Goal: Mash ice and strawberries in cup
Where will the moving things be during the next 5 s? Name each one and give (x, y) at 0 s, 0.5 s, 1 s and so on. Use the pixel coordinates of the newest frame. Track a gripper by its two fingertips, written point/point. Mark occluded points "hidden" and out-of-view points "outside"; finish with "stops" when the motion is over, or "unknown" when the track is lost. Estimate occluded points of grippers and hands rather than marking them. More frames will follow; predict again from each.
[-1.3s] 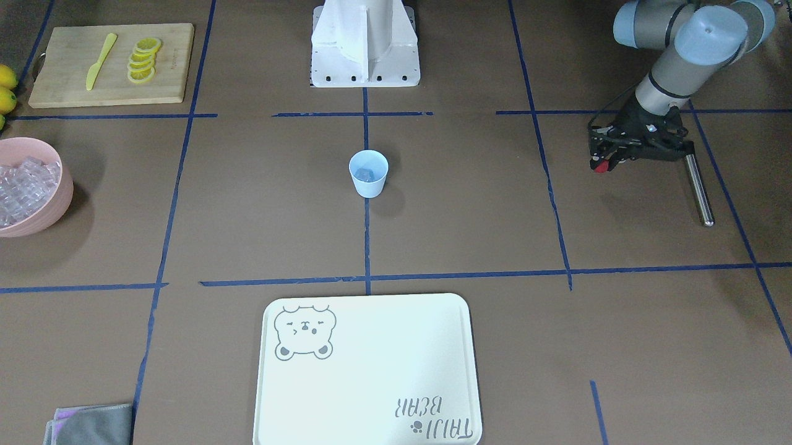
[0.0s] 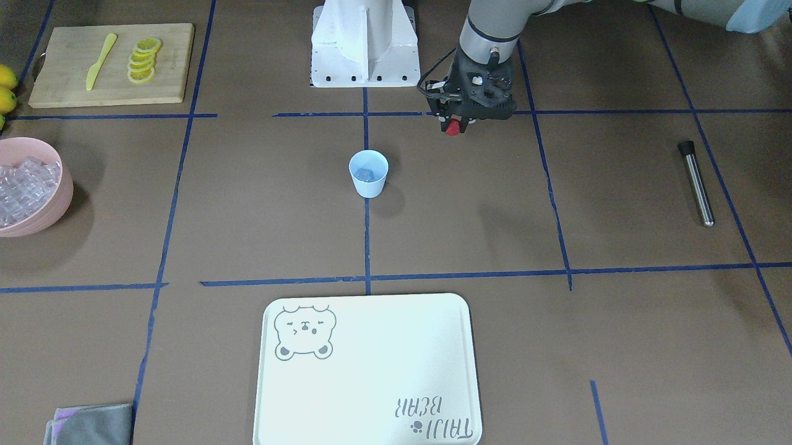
red strawberry: (453, 127) (427, 143) (402, 158) (377, 173) stops
robot's left gripper: (463, 130)/(448, 129) (406, 149)/(390, 149) (378, 157)/(363, 157) (381, 156)/(355, 156) (412, 158)/(365, 158) (522, 172)/(474, 166) (686, 191)/(635, 178) (782, 183)/(731, 171) (780, 184)/(736, 179) (727, 197)/(690, 194) (715, 201)/(680, 198)

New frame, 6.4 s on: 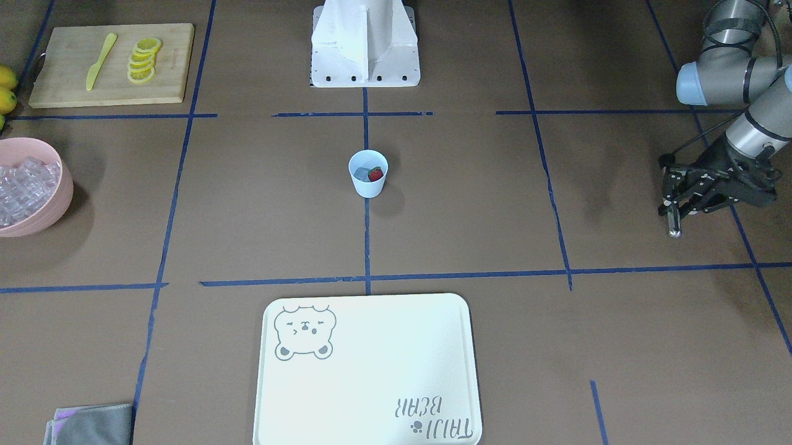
metal muddler with black tip: (671, 195) (638, 196) (558, 172) (478, 145) (422, 119) (386, 117) (372, 133) (368, 145) (366, 150) (362, 142) (353, 122)
robot's left gripper: (672, 219)/(659, 215) (631, 228)/(618, 218) (552, 206)/(539, 191) (464, 153)/(456, 136) (388, 110)/(381, 94) (370, 124)/(362, 109) (358, 134)/(349, 120) (354, 146)/(346, 132) (355, 154)/(347, 141) (351, 149)/(343, 136) (348, 134)/(339, 121)

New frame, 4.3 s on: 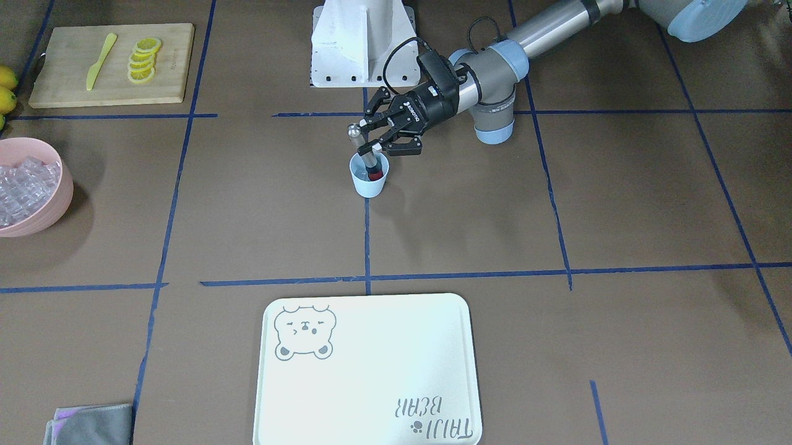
metal muddler with black tip: (365, 150) (356, 129) (347, 109) (378, 114) (448, 143) (519, 173) (595, 177) (672, 181) (732, 187) (730, 198) (719, 203)
robot's left gripper: (352, 152)/(344, 139) (350, 141)/(342, 127) (335, 113)/(325, 98) (349, 115)/(337, 104) (406, 156)/(393, 148) (518, 193)/(504, 186) (656, 193)/(637, 191) (738, 187)/(719, 188) (743, 215)/(727, 215) (743, 224)/(729, 226) (720, 228)/(707, 230)

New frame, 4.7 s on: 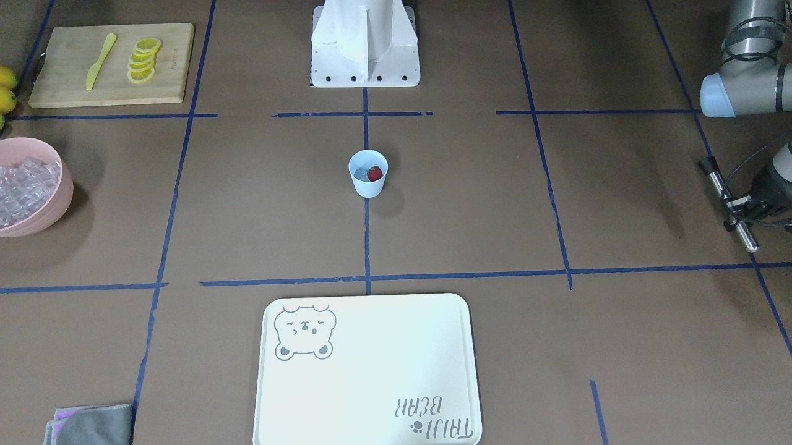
metal muddler with black tip: (729, 204) (711, 201) (694, 199) (691, 200) stops
robot's left gripper: (739, 226)/(725, 228) (707, 227)/(694, 228) (700, 222)/(687, 222) (709, 219)/(677, 220) (708, 214)/(668, 211) outside/(756, 195) outside outside outside stops

